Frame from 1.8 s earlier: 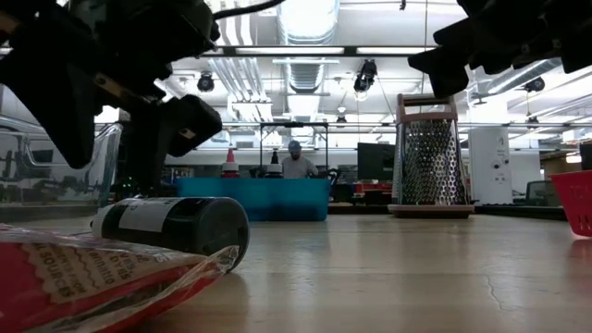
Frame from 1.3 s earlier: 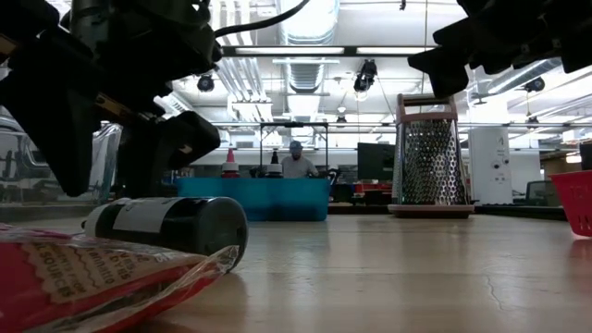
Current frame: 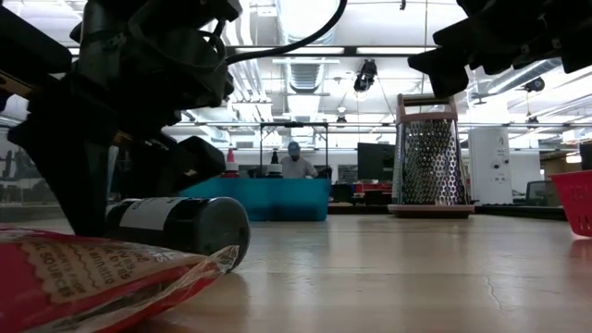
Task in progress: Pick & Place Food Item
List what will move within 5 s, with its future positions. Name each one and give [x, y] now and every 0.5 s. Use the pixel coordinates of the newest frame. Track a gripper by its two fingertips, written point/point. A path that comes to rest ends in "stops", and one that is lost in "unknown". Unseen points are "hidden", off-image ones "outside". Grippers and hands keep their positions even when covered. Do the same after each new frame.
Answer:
black squeeze bottle with white label: [167, 229] [193, 212] [216, 172] [233, 151] [247, 152] [258, 155] [257, 164] [256, 172] [253, 179] [250, 183] [247, 188]
robot's left gripper: [138, 249]/[88, 243] [137, 241]/[107, 239] [185, 172]/[167, 172] [202, 122]/[191, 128] [225, 125]/[214, 133] [251, 109]/[240, 116] [268, 115]/[256, 119] [266, 124]/[254, 126] [254, 142]/[242, 144] [254, 161]/[242, 162] [251, 168]/[239, 168]
robot's right gripper: [433, 40]/[410, 62] [433, 40]/[410, 62] [430, 43]/[408, 65] [427, 50]/[407, 70] [427, 52]/[408, 72] [428, 62]/[409, 81] stops

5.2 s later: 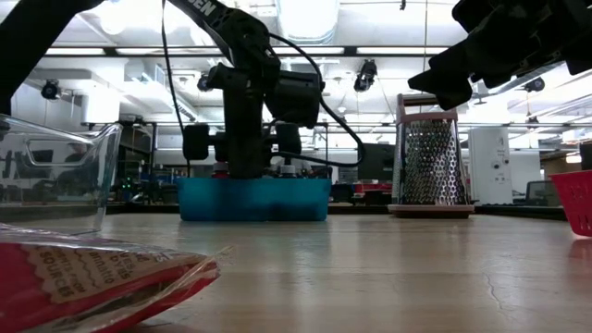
robot's left gripper: [251, 168]/[239, 169] [260, 156]/[232, 160] [265, 133]/[237, 140] [258, 120]/[229, 134] [249, 70]/[227, 97] [219, 22]/[214, 47] outside outside outside outside [140, 28]/[108, 8]
robot's right gripper: [429, 65]/[410, 84] [429, 65]/[410, 84] [429, 65]/[410, 84] [429, 65]/[410, 84] [428, 62]/[409, 81] [426, 56]/[407, 75] [422, 40]/[403, 59] [426, 5]/[405, 26] outside/[446, 11] outside/[455, 5] outside/[472, 14]

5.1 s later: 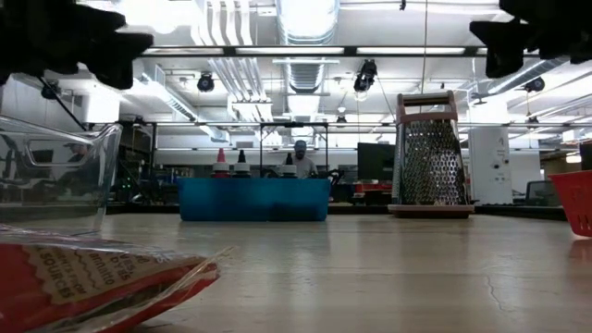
red plastic food bag: [65, 287] [65, 287] [65, 287] [65, 287] [65, 287] [65, 287] [65, 287] [65, 287] [64, 286] [59, 287] [51, 290]
robot's left gripper: [149, 36]/[122, 17] [162, 69]/[140, 54] [162, 74]/[140, 59] [165, 95]/[142, 82] [171, 80]/[131, 57] [161, 60]/[94, 9] [125, 109]/[34, 25] [110, 166]/outside [55, 257]/outside [21, 270]/outside [27, 278]/outside
robot's right gripper: [500, 2]/[471, 24] [500, 32]/[472, 51] [489, 62]/[467, 78] [494, 69]/[472, 85] [494, 69]/[472, 85] [494, 69]/[472, 85] [497, 67]/[474, 83] stops

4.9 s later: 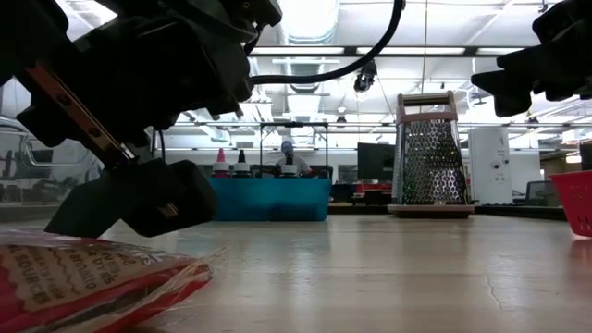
red plastic food bag: [51, 290] [43, 284] [35, 275] [81, 252] [162, 183] [287, 77] [220, 49] [153, 22] [80, 4] [32, 9] hidden
robot's left gripper: [25, 278]/outside outside outside [56, 219]/[55, 219] [187, 157]/[187, 157] [287, 22]/[287, 22] outside outside outside outside outside

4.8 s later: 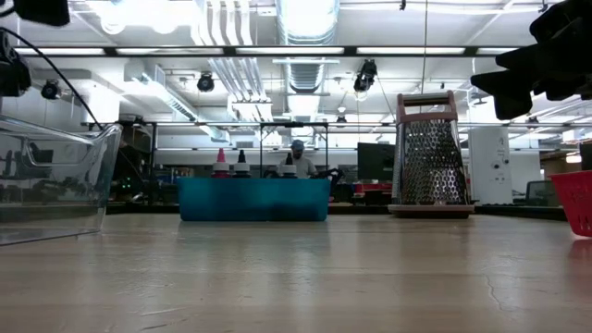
red plastic food bag: hidden [2, 19] [10, 46] [14, 68] [14, 97] [14, 144] [14, 191] [14, 201] stops
robot's left gripper: outside outside [13, 20]/[12, 20] [16, 67]/[16, 67] outside outside [37, 66]/outside [86, 16]/outside [79, 13]/outside [86, 8]/outside [144, 41]/[108, 22]
robot's right gripper: [496, 62]/[473, 81] [496, 64]/[473, 82] [497, 65]/[474, 84] [497, 65]/[474, 84] [497, 65]/[474, 84] [497, 67]/[474, 86] [497, 67]/[474, 86] [496, 61]/[472, 79] [485, 64]/[467, 84] [490, 50]/[468, 70] [474, 61]/[457, 77]

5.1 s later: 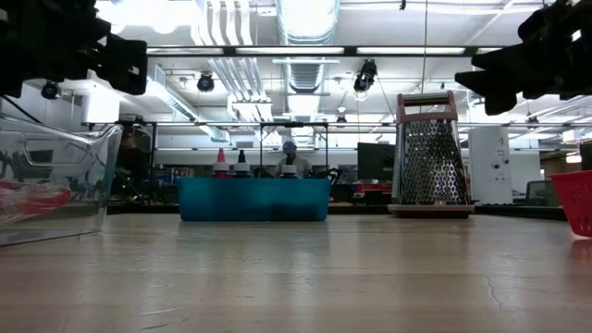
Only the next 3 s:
robot's left gripper: [145, 45]/[110, 27] [127, 39]/[91, 21] [129, 53]/[97, 35] stops
robot's right gripper: [471, 63]/[456, 79] [480, 46]/[462, 62] [475, 75]/[458, 88] [473, 78]/[458, 91] [472, 83]/[457, 95] stops

